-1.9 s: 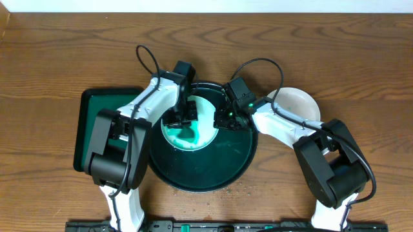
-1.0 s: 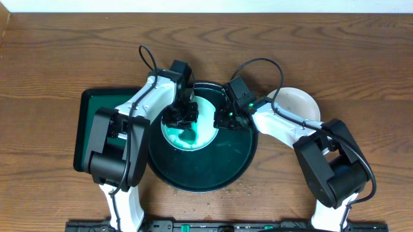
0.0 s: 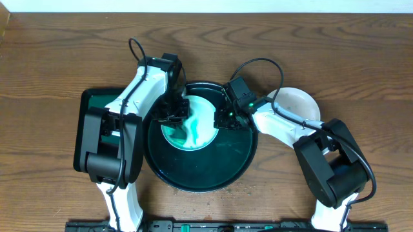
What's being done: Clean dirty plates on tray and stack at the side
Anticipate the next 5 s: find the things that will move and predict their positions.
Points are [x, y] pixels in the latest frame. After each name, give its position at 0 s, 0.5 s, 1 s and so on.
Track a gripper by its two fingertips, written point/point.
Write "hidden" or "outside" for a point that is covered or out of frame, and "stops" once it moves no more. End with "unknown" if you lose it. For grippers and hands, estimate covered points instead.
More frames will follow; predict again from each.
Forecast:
mint green plate: [190, 123] [190, 123] [190, 123] [190, 123] [190, 123] [190, 123] [190, 123] [190, 123] [194, 123] [198, 124] [202, 120]
green sponge: [176, 128] [166, 127] [165, 125] [180, 125] [188, 125] [178, 126] [181, 121] [162, 120] [150, 111] [138, 103] [131, 99]
robot's left gripper: [182, 129]/[184, 129] [177, 118]/[178, 118] [172, 121]/[173, 121] [188, 126]/[189, 126] [187, 120]/[189, 120] [186, 131]/[188, 131] [182, 118]/[183, 118] [163, 112]/[164, 112] [143, 94]/[145, 94] [130, 94]/[132, 93] [131, 94]/[132, 93]
robot's right gripper: [216, 124]/[216, 124] [216, 124]/[216, 124] [216, 124]/[216, 124] [216, 124]/[216, 124] [216, 124]/[216, 124] [216, 124]/[216, 124] [216, 124]/[216, 124] [216, 124]/[216, 124] [216, 126]/[216, 126] [223, 122]/[223, 122] [229, 114]/[229, 114]

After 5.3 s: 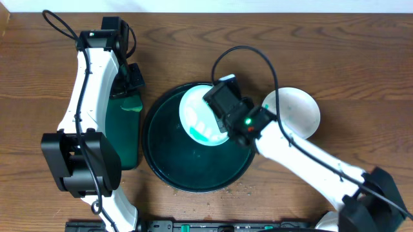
mint green plate: [206, 115] [208, 88] [202, 108] [206, 111] [286, 97] [290, 113] stops
green sponge: [131, 99] [131, 99] [131, 99] [131, 99] [131, 99] [129, 100] [114, 118] [113, 136] [112, 131] stops
robot's left gripper: [130, 94]/[132, 93] [131, 94]/[132, 93] [131, 94]/[132, 93] [130, 94]/[132, 93] [130, 94]/[132, 94] [128, 94]/[130, 94] [114, 111]/[116, 111] [106, 131]/[123, 126] [96, 100]/[121, 92] [88, 100]/[115, 91] [88, 100]/[115, 91]
robot's right gripper: [232, 106]/[232, 106] [233, 94]/[233, 94] [231, 98]/[231, 98] [236, 98]/[236, 98] [318, 103]/[318, 103] [314, 109]/[325, 114] [284, 94]/[306, 98] [257, 101]/[280, 100] [263, 91]/[296, 89] [301, 83]/[343, 78] [323, 88]/[370, 89]

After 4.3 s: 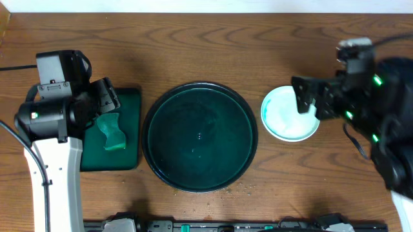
robot's left gripper: [89, 99]/[115, 91] [88, 100]/[115, 91] [88, 100]/[115, 91] [88, 100]/[115, 91] [88, 100]/[115, 91] [88, 100]/[115, 91] [89, 95]/[116, 86] [101, 116]/[128, 113] [116, 132]/[142, 132] stops
robot's right gripper: [295, 78]/[335, 73] [317, 92]/[363, 89] [328, 102]/[370, 105] [308, 130]/[344, 130] [306, 131]/[340, 131] stops

